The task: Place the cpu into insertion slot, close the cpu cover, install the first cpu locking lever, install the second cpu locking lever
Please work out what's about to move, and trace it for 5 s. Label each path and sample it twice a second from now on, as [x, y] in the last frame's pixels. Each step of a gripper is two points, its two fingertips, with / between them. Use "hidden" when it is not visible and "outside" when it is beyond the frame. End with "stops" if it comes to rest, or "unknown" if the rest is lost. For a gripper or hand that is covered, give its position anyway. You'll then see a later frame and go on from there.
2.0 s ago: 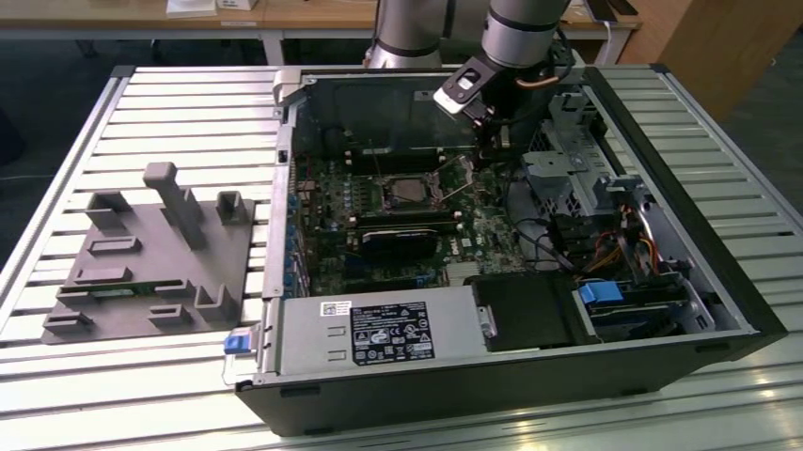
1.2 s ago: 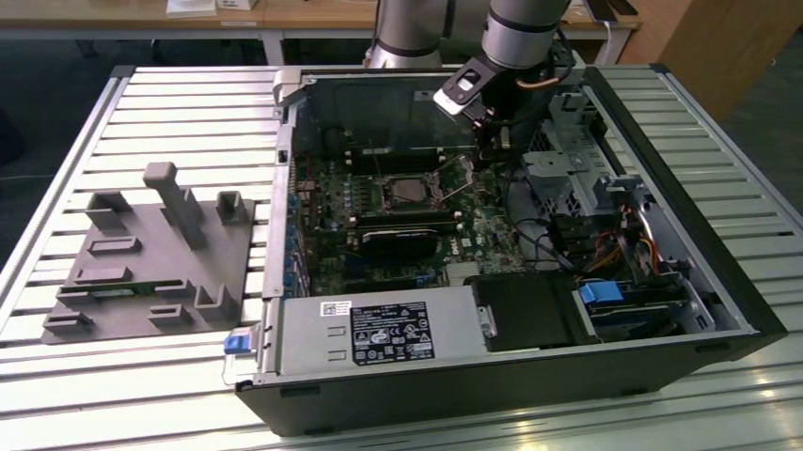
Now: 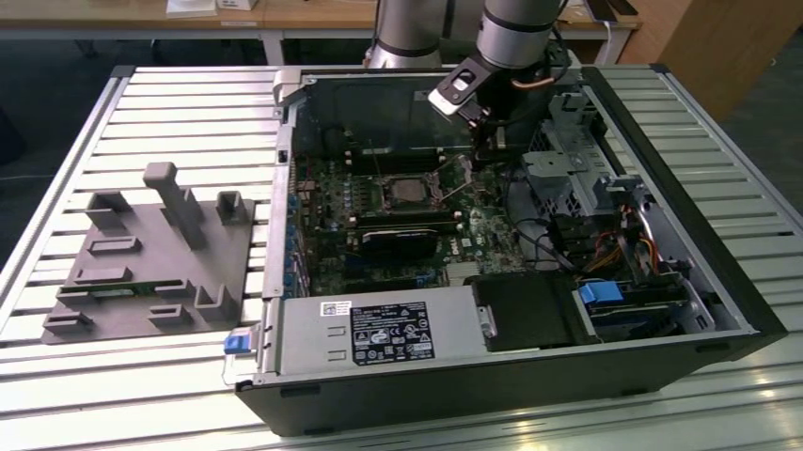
gripper: [474, 173]/[474, 173] [472, 173]/[472, 173] [469, 173]/[469, 173] [467, 174]/[467, 173] [466, 174]/[466, 173] [464, 174]/[464, 173] [462, 174]/[462, 173] [460, 174]/[460, 174] stops

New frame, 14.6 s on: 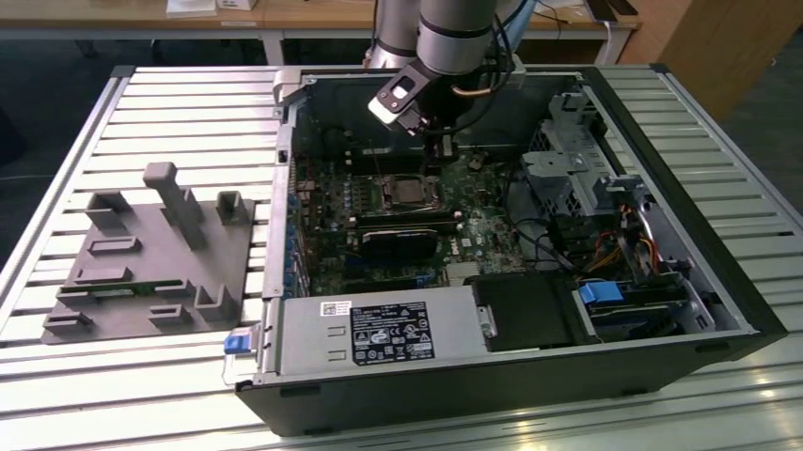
gripper: [430, 180]/[430, 180] [428, 181]/[428, 181] [426, 181]/[426, 181] [424, 182]/[424, 182] [422, 182]/[422, 182] [421, 183]/[421, 183] [418, 183]/[418, 183] [416, 184]/[416, 183] [412, 184]/[412, 184] stops

